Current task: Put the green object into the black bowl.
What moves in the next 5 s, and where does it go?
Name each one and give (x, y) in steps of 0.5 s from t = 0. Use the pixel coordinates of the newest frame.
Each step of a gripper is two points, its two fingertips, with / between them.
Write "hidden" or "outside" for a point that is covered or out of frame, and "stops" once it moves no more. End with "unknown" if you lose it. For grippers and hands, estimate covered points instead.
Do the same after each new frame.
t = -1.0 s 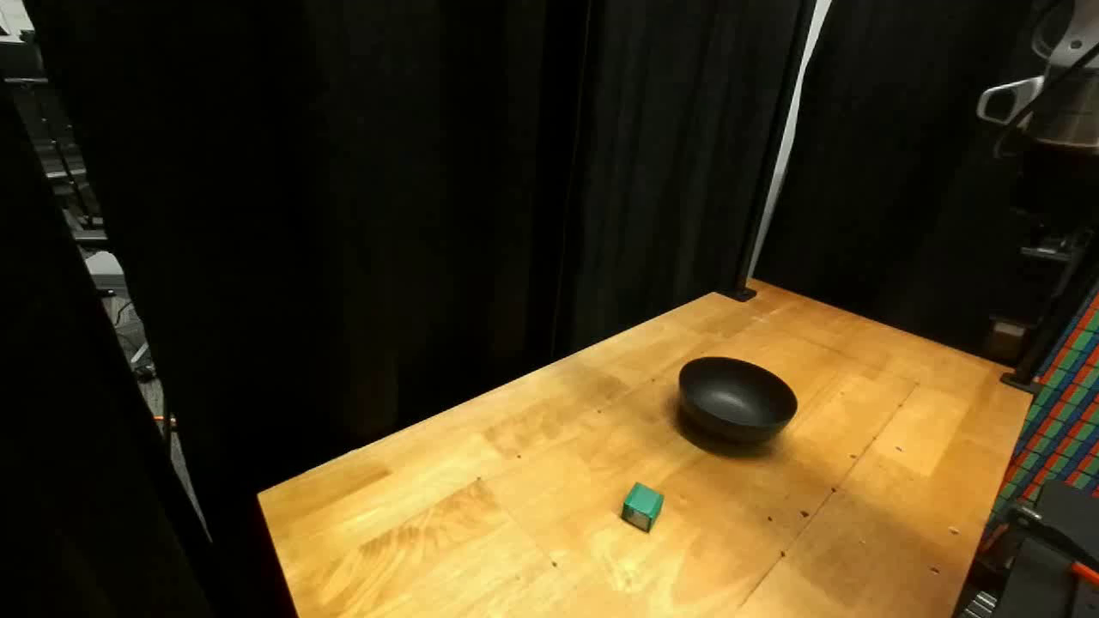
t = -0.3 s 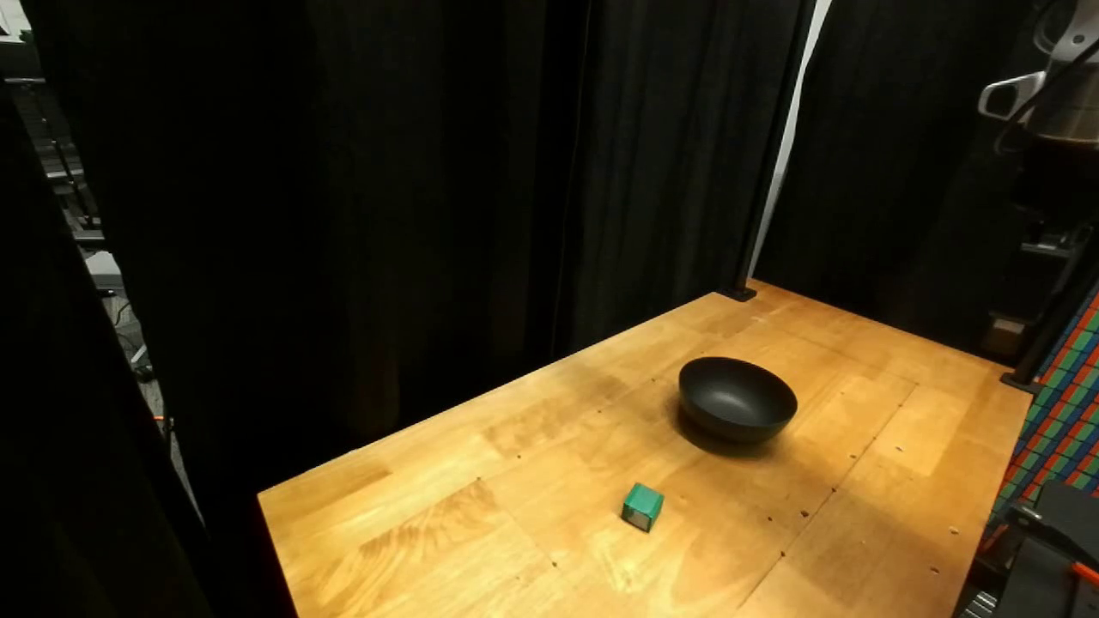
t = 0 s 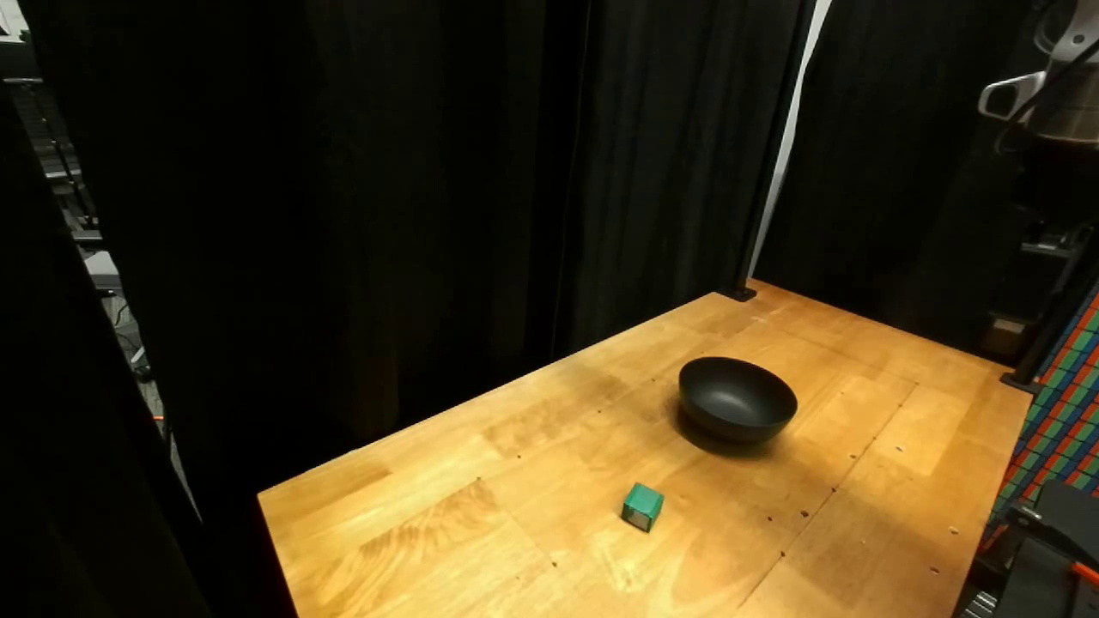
green cube: (642, 506) (642, 506) (642, 506) (642, 506) (642, 506) (643, 506) (645, 505) (647, 505) (647, 491) (673, 404) (703, 382)
gripper: (1022, 302)/(998, 345) (975, 281)/(946, 330) (861, 297)/(831, 340) (802, 440)/(778, 505) (702, 473)/(659, 540) (650, 446)/(603, 497) (656, 456)/(612, 502) (659, 477)/(631, 508) (658, 479)/(639, 502) (670, 378)/(650, 397) (717, 342)/(699, 359)

